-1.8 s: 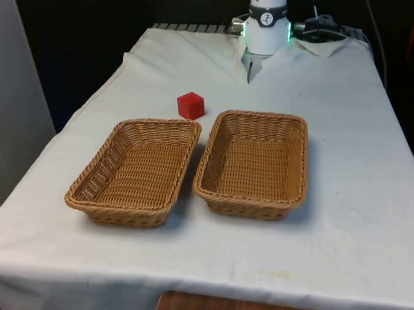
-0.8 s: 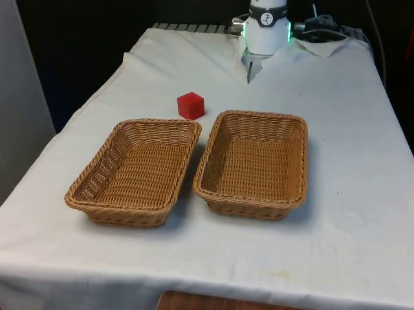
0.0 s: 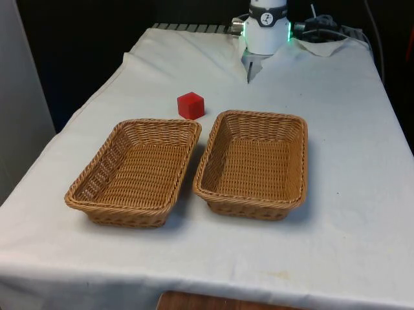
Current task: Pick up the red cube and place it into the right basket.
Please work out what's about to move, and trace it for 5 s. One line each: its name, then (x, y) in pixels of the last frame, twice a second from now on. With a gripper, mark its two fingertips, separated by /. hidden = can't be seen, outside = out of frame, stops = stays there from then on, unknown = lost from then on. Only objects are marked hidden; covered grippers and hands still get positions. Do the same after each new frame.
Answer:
black two-finger gripper: outside outside (193, 18)/(234, 25) (190, 39)/(228, 45) (189, 52)/(224, 60) (188, 65)/(220, 74) (186, 77)/(216, 88) (183, 87)/(210, 99) (183, 94)/(209, 106) (184, 98)/(205, 109) (184, 99)/(202, 110)

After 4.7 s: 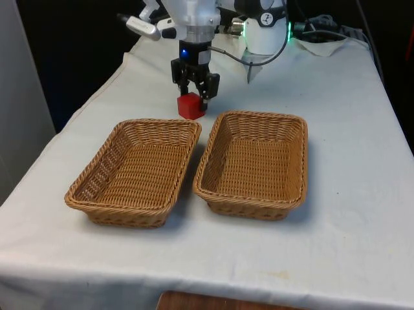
red cube: (191, 106) (190, 107) (181, 94) (175, 84) (169, 80) (162, 84) (156, 93) (153, 108) (146, 132) (144, 147) (144, 149)
black two-finger gripper: (184, 99)/(203, 110) (184, 99)/(201, 110) (175, 85)/(192, 96) (168, 75)/(186, 86) (161, 70)/(180, 82) (154, 74)/(174, 86) (148, 82)/(169, 95) (144, 97)/(165, 111) (137, 121)/(159, 135) (133, 134)/(160, 146) (129, 130)/(162, 142)

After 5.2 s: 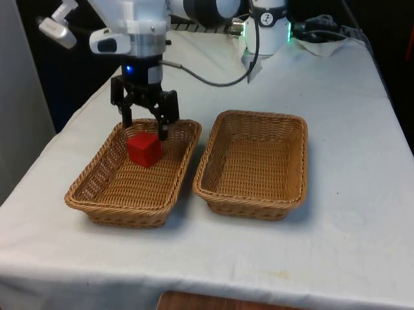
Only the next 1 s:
black two-finger gripper: (127, 127)/(162, 139) (138, 112)/(176, 124) (149, 98)/(190, 108)

